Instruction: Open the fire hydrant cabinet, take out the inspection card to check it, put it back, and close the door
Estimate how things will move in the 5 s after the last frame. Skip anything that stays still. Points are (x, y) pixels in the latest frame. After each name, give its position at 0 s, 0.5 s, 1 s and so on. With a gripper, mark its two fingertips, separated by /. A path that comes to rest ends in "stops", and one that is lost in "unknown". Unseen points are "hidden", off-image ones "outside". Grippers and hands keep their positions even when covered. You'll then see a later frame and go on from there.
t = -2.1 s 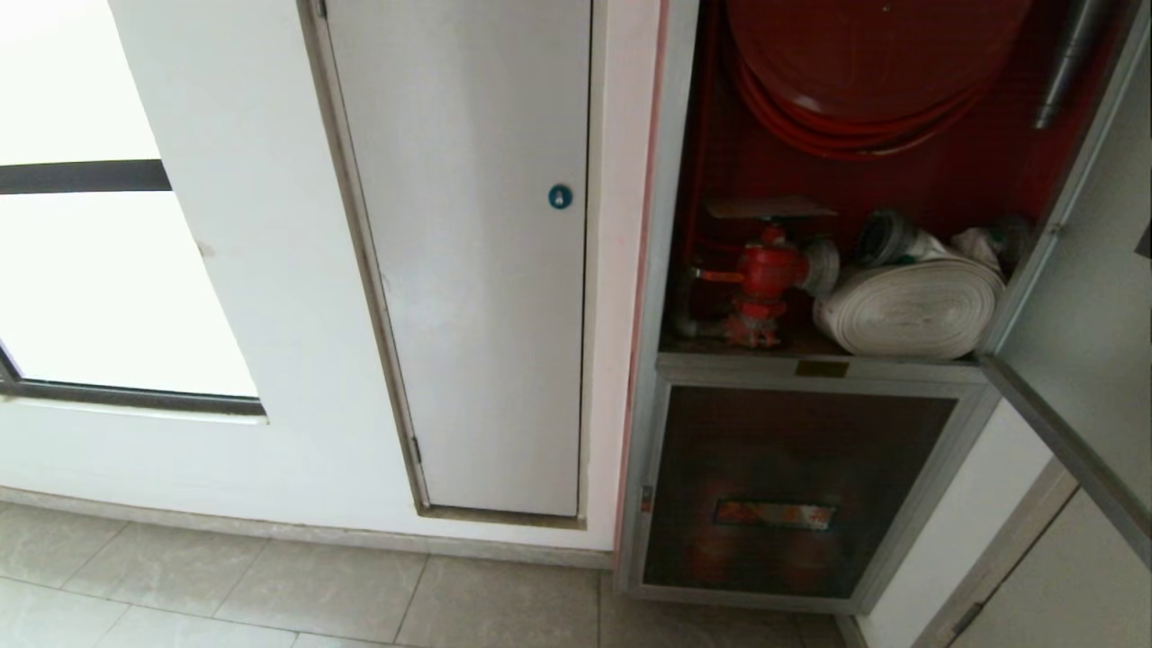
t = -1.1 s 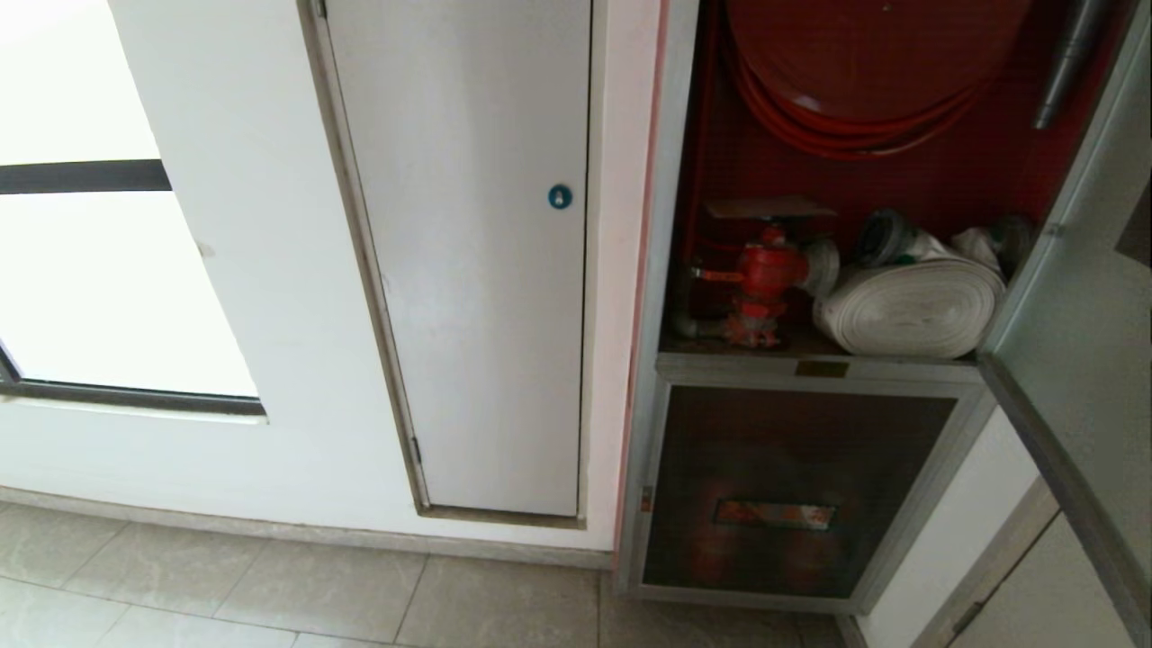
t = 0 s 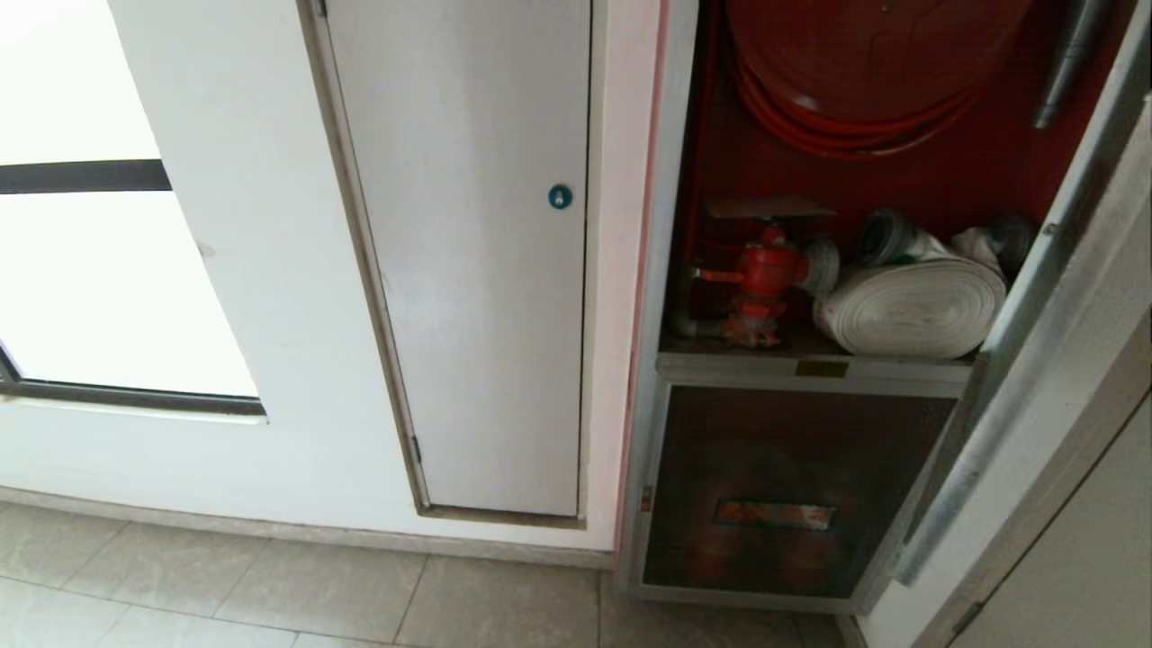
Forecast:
metal-framed frosted cabinet door: (1026, 324) (954, 227) (926, 191) (918, 186) (911, 181) stops
black gripper with white tips: outside (907, 162)/(911, 151) (902, 173)/(905, 162) (894, 190)/(897, 179) (886, 206)/(890, 195) outside outside outside outside outside outside

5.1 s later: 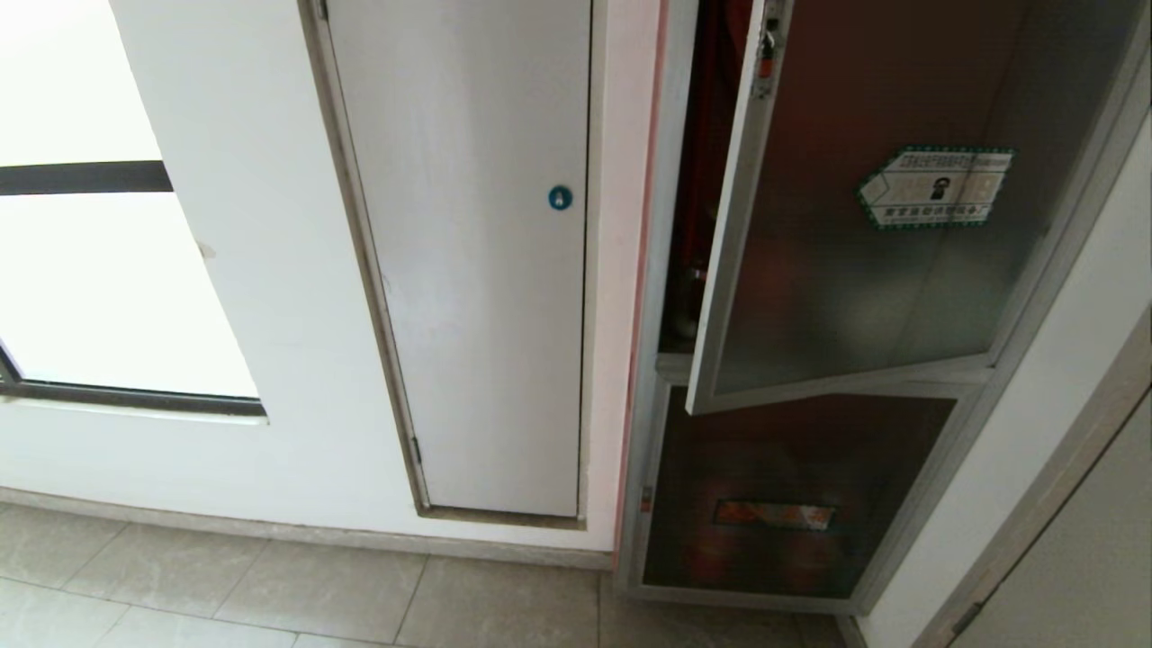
metal-framed frosted cabinet door: (909, 180) (909, 182) (914, 186) (953, 208) (985, 256) (1026, 354) (1048, 425) (1058, 473) (1069, 522) stops

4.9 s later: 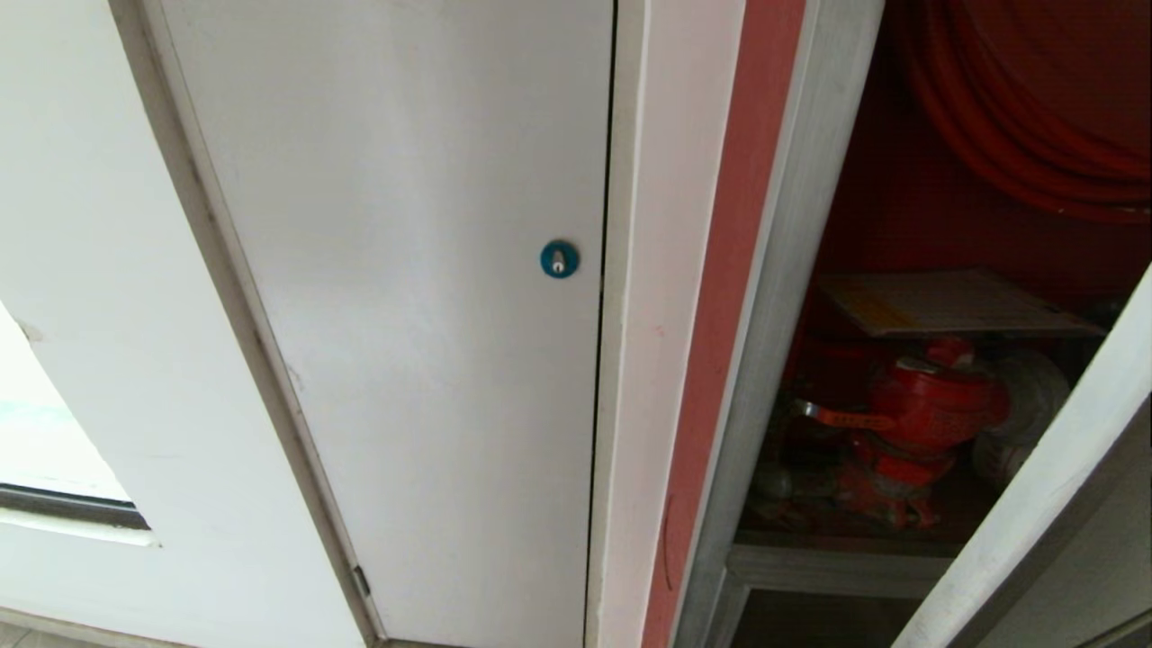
metal-framed frosted cabinet door: (1069, 522) (1069, 522) (1061, 491) (1026, 386) (990, 321) (977, 302) (975, 298) stops
black gripper with white tips: outside outside outside (971, 354)/(972, 336) (871, 293)/(873, 279) (836, 273)/(838, 259) (845, 250)/(848, 236) (858, 227)/(861, 213) (869, 207)/(873, 193) outside outside

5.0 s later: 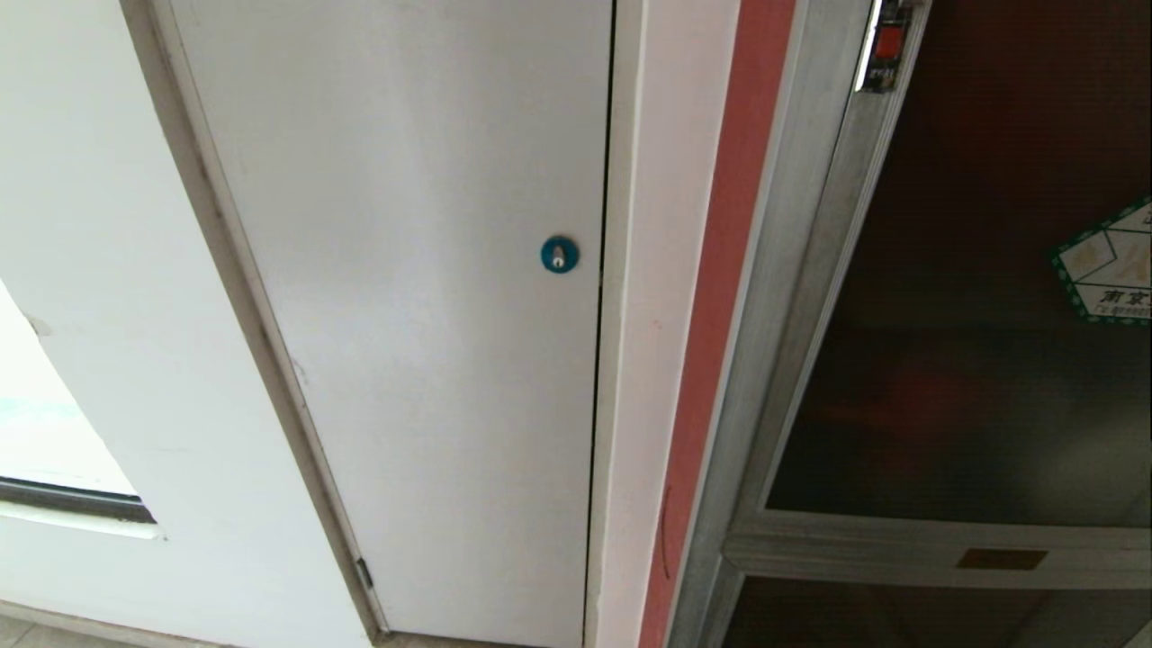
black gripper with white tips: outside outside outside outside outside outside (889, 5)/(893, 0) (882, 17)/(886, 6) (872, 32)/(875, 17) stops

